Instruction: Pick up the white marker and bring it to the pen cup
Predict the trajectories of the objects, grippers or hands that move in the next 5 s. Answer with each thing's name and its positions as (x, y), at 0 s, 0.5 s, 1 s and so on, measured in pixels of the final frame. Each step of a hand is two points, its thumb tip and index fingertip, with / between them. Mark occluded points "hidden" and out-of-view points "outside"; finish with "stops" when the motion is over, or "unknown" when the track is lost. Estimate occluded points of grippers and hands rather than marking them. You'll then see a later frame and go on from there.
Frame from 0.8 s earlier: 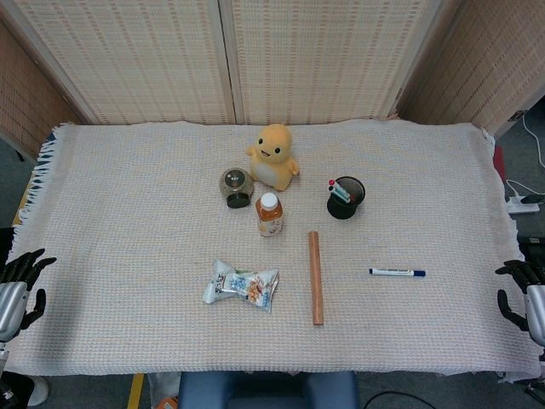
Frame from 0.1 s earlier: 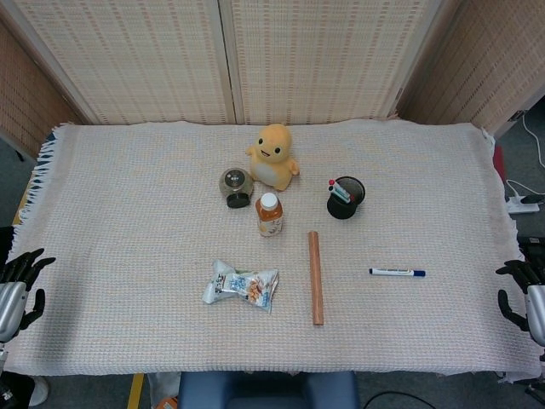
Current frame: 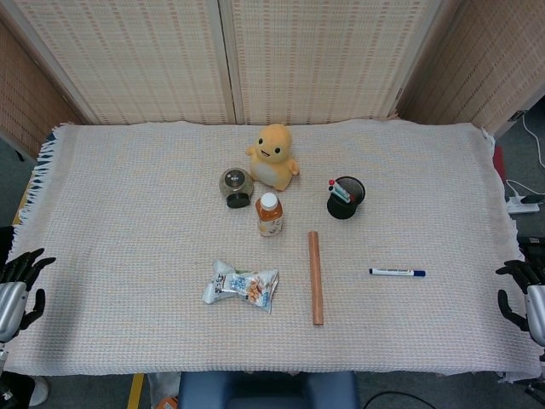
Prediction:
white marker with blue cap: (397, 273) (397, 273) (397, 273) (397, 273) (397, 273) (397, 273) (397, 273) (397, 273) (397, 272) (395, 270) (380, 256)
right robot hand: (502, 291)/(496, 272) (502, 291)/(496, 272) (459, 274)/(451, 261) (415, 274)/(407, 264) (392, 278)/(384, 268) (388, 273)/(381, 262) (383, 275)/(377, 262) (381, 275)/(377, 265) (382, 274)/(379, 266) (382, 271)/(379, 262) (373, 257)/(371, 249)

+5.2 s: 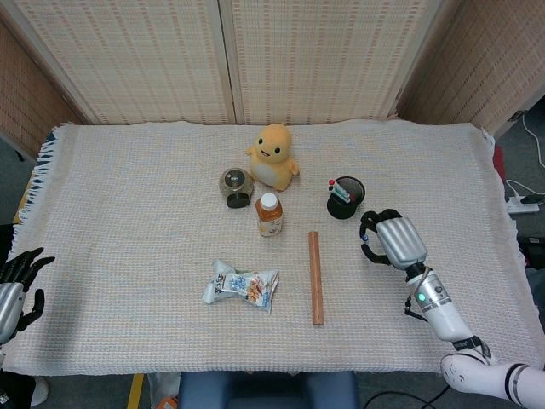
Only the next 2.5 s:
white marker with blue cap: (367, 241) (355, 199) (357, 185) (349, 195) (356, 196) (356, 196)
right robot hand: (364, 245)/(363, 238) (355, 199)/(353, 190) (359, 181)/(358, 173) (359, 199)/(349, 174) (353, 193)/(348, 154) (429, 251)/(430, 235)

